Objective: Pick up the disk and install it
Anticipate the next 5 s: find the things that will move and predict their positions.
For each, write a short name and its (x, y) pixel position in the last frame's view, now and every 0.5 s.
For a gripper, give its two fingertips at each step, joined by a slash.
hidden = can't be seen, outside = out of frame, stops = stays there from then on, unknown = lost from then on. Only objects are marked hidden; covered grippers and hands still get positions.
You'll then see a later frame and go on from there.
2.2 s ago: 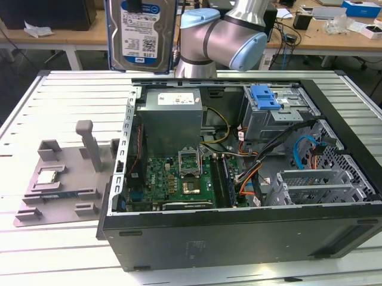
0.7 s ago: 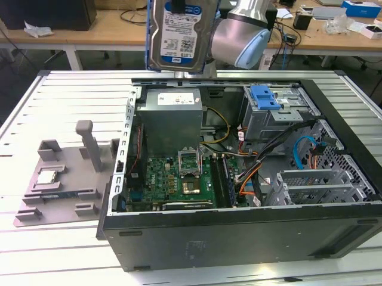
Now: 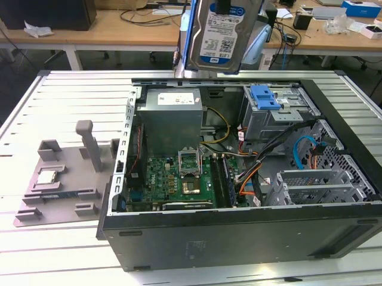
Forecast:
hard disk in blue caddy: (223, 23) (233, 23) (240, 24) (242, 26) (244, 29) (246, 31) (248, 33) (250, 36) (251, 39) (253, 42) (255, 45)
black two-finger gripper: (222, 14)/(221, 8) (233, 14)/(231, 9) (240, 15)/(238, 10) (243, 18)/(241, 12) (245, 21)/(243, 15) (247, 23)/(245, 18) (250, 26)/(247, 20) (252, 29)/(249, 23) (254, 33)/(251, 26) (256, 36)/(253, 29) (257, 39)/(255, 32)

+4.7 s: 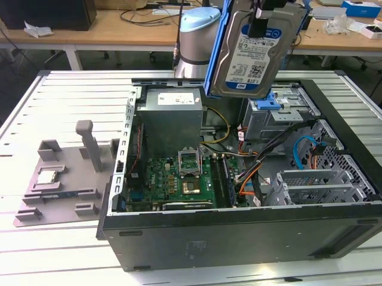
hard disk in blue caddy: (254, 44) (255, 46) (256, 49) (258, 51) (259, 54) (261, 57) (262, 59) (264, 63) (266, 66) (267, 69) (269, 72)
black two-finger gripper: (257, 37)/(254, 30) (258, 40)/(256, 33) (259, 42)/(257, 36) (261, 45)/(258, 38) (262, 47)/(260, 40) (264, 50)/(262, 43) (266, 53)/(263, 45) (268, 57)/(265, 49) (269, 60)/(266, 52) (271, 63)/(268, 55) (273, 66)/(270, 58)

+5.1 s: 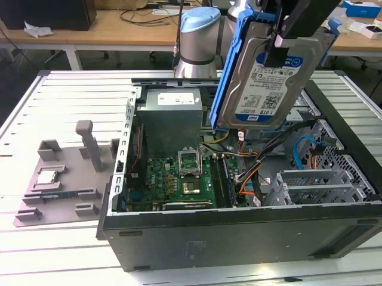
hard disk in blue caddy: (269, 72) (271, 76) (273, 80) (275, 85) (279, 92) (285, 96) (295, 96) (304, 96) (310, 97) (313, 99) (315, 101)
black two-finger gripper: (273, 67)/(270, 58) (275, 71)/(273, 62) (277, 74)/(274, 65) (280, 79)/(277, 70) (284, 87)/(281, 78) (292, 91)/(288, 81) (302, 91)/(298, 82) (312, 92)/(307, 82) (319, 93)/(314, 83) (321, 95)/(316, 86) (324, 97)/(319, 88)

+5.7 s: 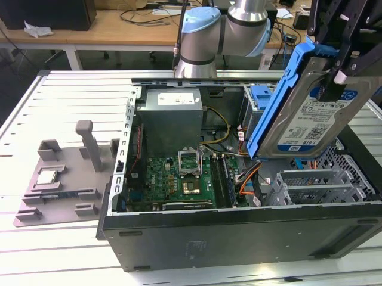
hard disk in blue caddy: (319, 104) (320, 108) (321, 111) (325, 113) (332, 115) (339, 116) (347, 117) (352, 118) (357, 119) (360, 120) (361, 122)
black two-finger gripper: (328, 101)/(322, 91) (328, 105)/(323, 95) (329, 109)/(324, 99) (334, 111)/(329, 101) (342, 112)/(336, 102) (349, 113)/(343, 103) (357, 115)/(351, 105) (363, 116)/(356, 106) (368, 117)/(361, 106) (372, 117)/(365, 107) (372, 120)/(365, 110)

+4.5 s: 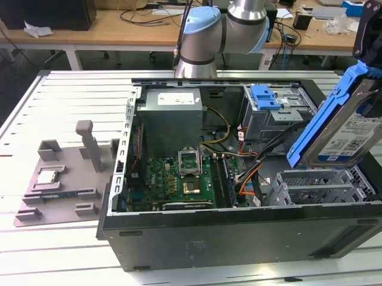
hard disk in blue caddy: (360, 120) (361, 122) (361, 124) (361, 125) (361, 126) (362, 128) (360, 131) (357, 136) (354, 142) (350, 147) (347, 151)
black two-finger gripper: (372, 117)/(365, 107) (372, 120)/(365, 110) (372, 122)/(365, 112) (372, 123)/(365, 113) (372, 125)/(365, 114) (372, 126)/(365, 116) (370, 129)/(363, 119) (367, 134)/(360, 124) (362, 141)/(356, 131) (358, 146)/(352, 136) (354, 150)/(348, 141)

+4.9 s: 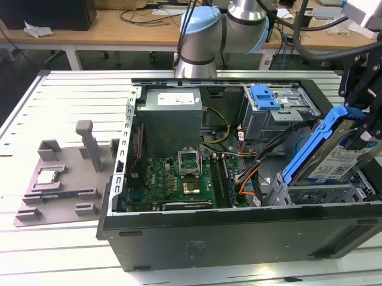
hard disk in blue caddy: (347, 151) (346, 152) (344, 154) (342, 155) (341, 157) (341, 156) (341, 156) (341, 156) (341, 156) (342, 155) (345, 152)
black two-finger gripper: (354, 150)/(349, 140) (352, 152)/(347, 143) (350, 155)/(345, 146) (349, 158)/(344, 149) (347, 161)/(342, 151) (349, 159)/(343, 149) (350, 157)/(345, 147) (352, 155)/(346, 145) (352, 154)/(346, 144) (352, 153)/(347, 143) (355, 150)/(349, 141)

